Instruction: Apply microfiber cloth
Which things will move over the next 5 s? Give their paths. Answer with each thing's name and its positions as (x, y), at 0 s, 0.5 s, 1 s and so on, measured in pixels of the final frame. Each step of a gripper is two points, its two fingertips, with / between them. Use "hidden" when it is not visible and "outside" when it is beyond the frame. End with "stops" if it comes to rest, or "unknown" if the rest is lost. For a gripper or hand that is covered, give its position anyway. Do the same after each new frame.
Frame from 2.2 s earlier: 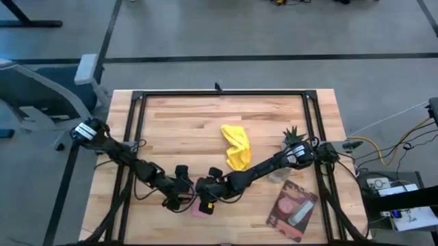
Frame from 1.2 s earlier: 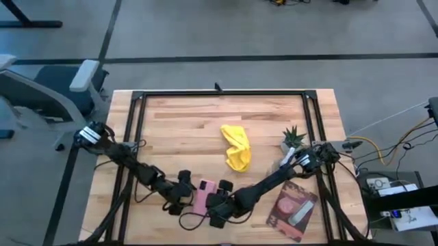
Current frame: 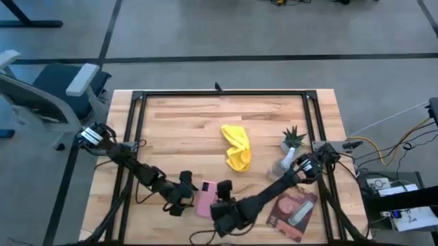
pink-cased smartphone: (207, 200) (206, 200) (205, 200) (205, 199) (205, 199) (205, 199) (196, 198) (187, 198) (185, 198) (164, 198) (144, 198)
left gripper: (194, 205)/(194, 207) (195, 205)/(194, 207) (195, 205)/(194, 207) (194, 205)/(193, 207) (193, 205)/(191, 207) (191, 204)/(190, 206) (195, 203)/(193, 207) (198, 202)/(193, 206) (193, 203)/(182, 199) (172, 202)/(157, 197) (166, 192)/(156, 196)
right gripper: (214, 204)/(218, 205) (207, 205)/(215, 204) (201, 206)/(212, 203) (199, 206)/(211, 203) (199, 205)/(211, 203) (199, 204)/(211, 204) (201, 205)/(209, 206) (204, 207)/(208, 210) (213, 214)/(217, 214) (216, 217)/(221, 217) (217, 209)/(221, 209)

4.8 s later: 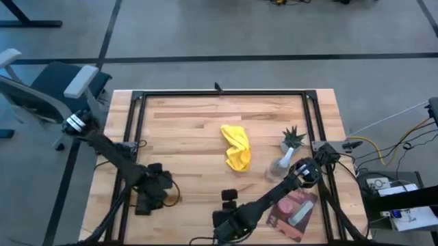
left gripper: (155, 201)/(139, 197) (183, 179)/(183, 195) (195, 167)/(195, 173) (195, 160)/(195, 162) (189, 158)/(189, 160) (184, 156)/(184, 158) (180, 155)/(180, 157) (176, 152)/(176, 154) (174, 149)/(174, 151) (172, 146)/(172, 148) (171, 143)/(171, 145)
right gripper: (215, 217)/(220, 216) (220, 198)/(223, 198) (251, 153)/(254, 154) (277, 138)/(279, 140) (281, 142)/(282, 144) (273, 148)/(274, 150) (264, 156)/(265, 158) (264, 157)/(264, 159) (268, 153)/(269, 155) (272, 150)/(273, 152) (276, 148)/(276, 150)

